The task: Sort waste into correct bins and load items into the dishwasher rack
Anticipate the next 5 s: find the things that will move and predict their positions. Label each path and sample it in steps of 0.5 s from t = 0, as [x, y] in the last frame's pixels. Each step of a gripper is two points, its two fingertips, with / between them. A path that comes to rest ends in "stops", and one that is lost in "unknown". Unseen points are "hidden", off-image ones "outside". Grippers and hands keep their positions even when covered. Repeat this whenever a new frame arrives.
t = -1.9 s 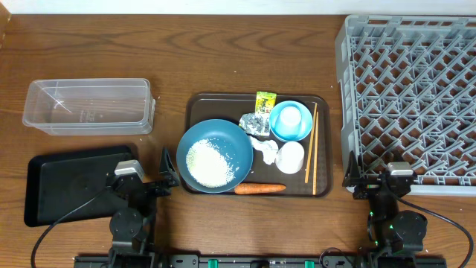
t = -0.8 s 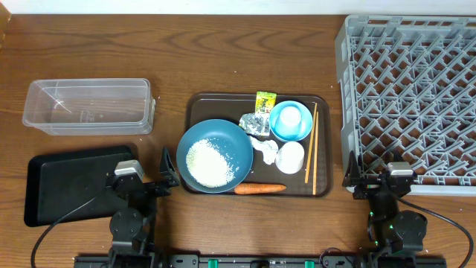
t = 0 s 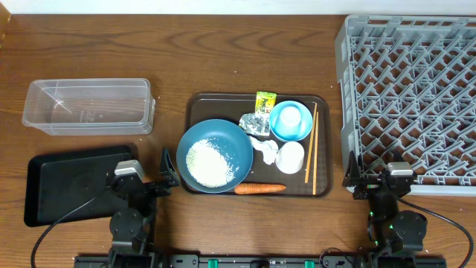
left gripper: [121, 149]/[165, 148] [121, 149]/[165, 148] [121, 149]/[165, 148] [121, 149]/[165, 148] [121, 149]/[165, 148] [122, 149]/[166, 149] [128, 149]/[173, 150] [176, 156]/[201, 162] [197, 158]/[209, 162] [224, 146]/[230, 166] [244, 138]/[246, 164]

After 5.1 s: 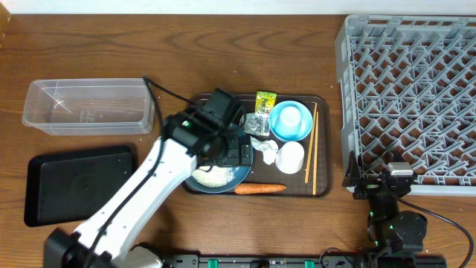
dark blue plate: [215, 156] [215, 156] [215, 156] [215, 156] [215, 156] [214, 156] [210, 154] [205, 152] [191, 152] [162, 154] [126, 156]
white rice: [208, 164] [208, 164] [208, 164] [208, 164] [208, 164] [208, 164] [204, 162] [199, 158] [186, 157] [161, 161] [133, 168]
left gripper: [247, 137]/[249, 163] [249, 151]/[262, 164] [247, 154]/[265, 167] [245, 155]/[263, 167] [245, 156]/[262, 168] [246, 158]/[258, 166] [245, 159]/[251, 163] [240, 156]/[245, 161] [228, 156]/[233, 160] [198, 151]/[203, 155] [158, 142]/[164, 146]

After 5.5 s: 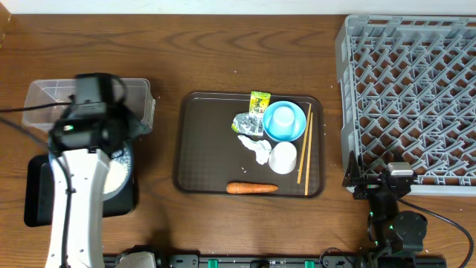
dark blue plate: [91, 159] [92, 165] [91, 165] [91, 162] [91, 156] [88, 158] [87, 155] [85, 155] [82, 154] [80, 154] [80, 162]
white rice: [104, 175] [98, 180] [96, 181] [96, 177] [94, 173] [91, 178] [93, 180] [93, 183] [93, 186] [94, 189] [94, 191]
left gripper: [119, 134]/[125, 137] [100, 138]/[105, 136] [87, 139]/[93, 135] [84, 136]/[91, 132] [83, 130]/[90, 126] [77, 134]/[83, 130] [77, 132]/[84, 128] [75, 133]/[81, 129] [71, 135]/[77, 130] [68, 136]/[74, 132] [65, 143]/[71, 138]

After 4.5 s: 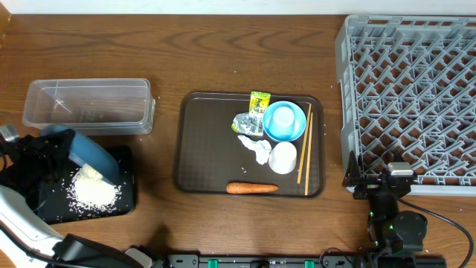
dark blue plate: [80, 154] [80, 162] [73, 156] [83, 163] [85, 167] [100, 164] [151, 161] [187, 136] [203, 127] [207, 129] [208, 130]
left gripper: [68, 136]/[74, 132] [65, 143]/[71, 138] [56, 140]/[62, 136] [63, 146]/[69, 142] [69, 151]/[75, 147] [109, 146]/[116, 141] [171, 149]/[178, 147] [215, 134]/[222, 135] [235, 129]/[242, 131] [239, 129]/[247, 132] [240, 136]/[246, 147]

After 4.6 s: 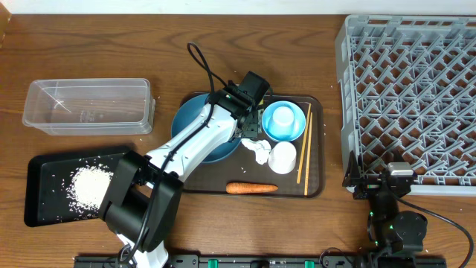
left gripper: [240, 130]/[248, 132] [240, 137]/[245, 150] [240, 145]/[242, 168] [243, 159]/[221, 182] [248, 159]/[212, 193] [254, 159]/[219, 195] [256, 165]/[229, 197] [258, 170]/[239, 199] [257, 173]/[247, 194] [257, 174]/[248, 191] [256, 175]/[249, 188]

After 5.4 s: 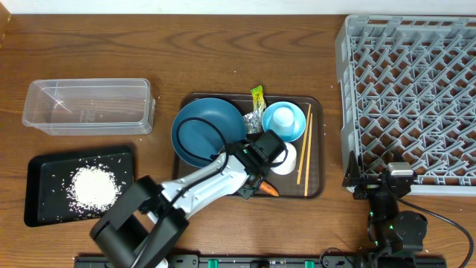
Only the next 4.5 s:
orange carrot: [256, 182] [256, 179] [203, 178] [149, 177] [96, 176] [96, 194] [96, 202] stops
left gripper: [257, 176]/[250, 188] [255, 172]/[248, 184] [200, 171]/[195, 184] [145, 171]/[143, 184] [89, 170]/[91, 185] [83, 182]/[85, 201] [87, 173]/[83, 200] [123, 159]/[109, 197] [172, 152]/[147, 201] [184, 154]/[155, 203]

